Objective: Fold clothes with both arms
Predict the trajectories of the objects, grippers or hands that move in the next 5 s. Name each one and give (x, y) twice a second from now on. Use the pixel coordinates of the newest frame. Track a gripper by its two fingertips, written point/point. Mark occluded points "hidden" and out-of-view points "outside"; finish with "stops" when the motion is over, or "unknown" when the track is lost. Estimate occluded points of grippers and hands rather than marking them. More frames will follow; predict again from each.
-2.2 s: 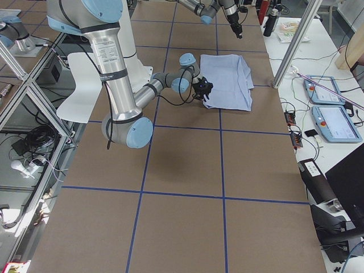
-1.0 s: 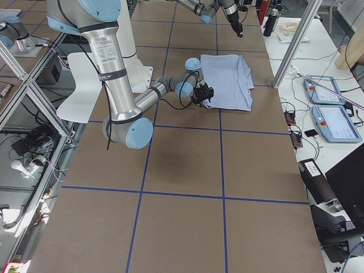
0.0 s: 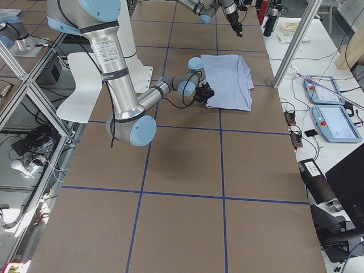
light blue shirt: (226, 82) (216, 86) (206, 91) (194, 93) (182, 95) (173, 96) stops
robot's left gripper: (239, 36)/(241, 37) (239, 36)/(241, 37) (239, 37)/(241, 37) (236, 39)/(238, 40) (221, 46)/(224, 46) (197, 55)/(200, 55) (186, 61)/(189, 62) (182, 65)/(185, 66) stops
robot's right gripper: (207, 103)/(204, 104) (204, 98)/(204, 98) (179, 95)/(179, 95) (144, 92)/(144, 92) (134, 89)/(129, 91) (167, 82)/(154, 88) (198, 82)/(186, 90) (206, 87)/(195, 96) stops

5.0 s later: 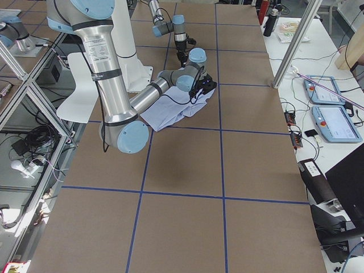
light blue shirt: (173, 96) (173, 96) (173, 96) (173, 96) (173, 96) (173, 96) (173, 96) (173, 96) (182, 92) (194, 87) (203, 82)
robot's left gripper: (183, 67)/(184, 68) (184, 66)/(184, 66) (186, 66)/(186, 66) (185, 65)/(188, 66) (185, 65)/(188, 67) (185, 65)/(188, 67) (184, 65)/(188, 67) (185, 66)/(187, 67) (188, 65)/(188, 65) (210, 60)/(210, 60) (236, 61)/(237, 61)

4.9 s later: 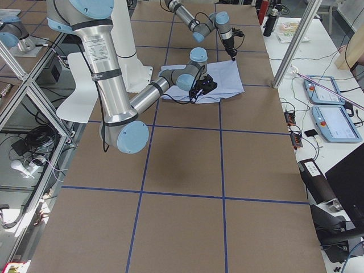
robot's left gripper: (232, 60)/(232, 60) (240, 59)/(242, 60) (229, 50)/(232, 51) (222, 45)/(225, 46) (221, 44)/(224, 46) (221, 45)/(224, 46) (221, 45)/(224, 46) (221, 45)/(224, 46) (221, 44)/(224, 46) (221, 44)/(224, 45) (215, 46)/(219, 47)
robot's right gripper: (207, 90)/(195, 98) (208, 84)/(196, 92) (201, 80)/(190, 88) (190, 82)/(179, 89) (179, 85)/(168, 91) (176, 89)/(165, 95) (175, 90)/(164, 95) (175, 91)/(166, 95) (172, 92)/(169, 94) (171, 91)/(171, 91) (171, 89)/(171, 89)

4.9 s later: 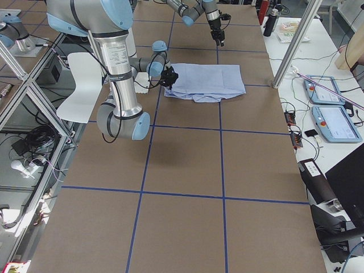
light blue shirt: (205, 82) (205, 82) (205, 82) (205, 82) (205, 82) (206, 81) (211, 81) (221, 80) (224, 80) (226, 81) (227, 81)
robot's left gripper: (218, 46)/(222, 46) (199, 52)/(203, 52) (176, 62)/(180, 63) (169, 65)/(172, 66) (169, 66)/(170, 66) (174, 58)/(174, 58) (198, 49)/(198, 49) (220, 50)/(220, 50) (234, 54)/(234, 54) (240, 59)/(240, 59) (242, 61)/(242, 61)
robot's right gripper: (171, 89)/(171, 89) (170, 90)/(170, 90) (170, 90)/(170, 90) (170, 89)/(170, 90) (170, 89)/(170, 89) (175, 86)/(175, 86) (194, 80)/(194, 80) (220, 77)/(220, 77) (236, 79)/(236, 79) (242, 85)/(241, 85) (245, 90)/(244, 90)

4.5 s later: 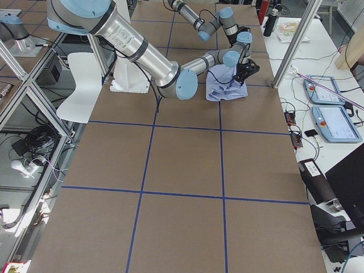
robot's left gripper: (240, 59)/(240, 59) (242, 61)/(242, 61) (245, 57)/(248, 57) (245, 47)/(249, 47) (238, 42)/(242, 42) (237, 40)/(241, 40) stops
robot's right gripper: (241, 85)/(241, 85) (244, 90)/(244, 90) (252, 85)/(246, 90) (254, 80)/(243, 88) (240, 79)/(230, 86) (235, 79)/(223, 85) (227, 79)/(216, 84) (227, 80)/(217, 84) (228, 80)/(220, 84) (227, 81)/(224, 83) (226, 80)/(226, 80)

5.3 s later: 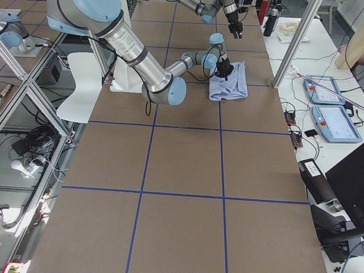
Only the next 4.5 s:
robot's right gripper: (226, 80)/(226, 80) (229, 79)/(223, 81) (232, 80)/(221, 83) (231, 83)/(221, 85) (228, 84)/(223, 85) (224, 84)/(224, 84) (226, 82)/(225, 82) (229, 81)/(222, 83) (231, 81)/(220, 85) (232, 83)/(223, 86)

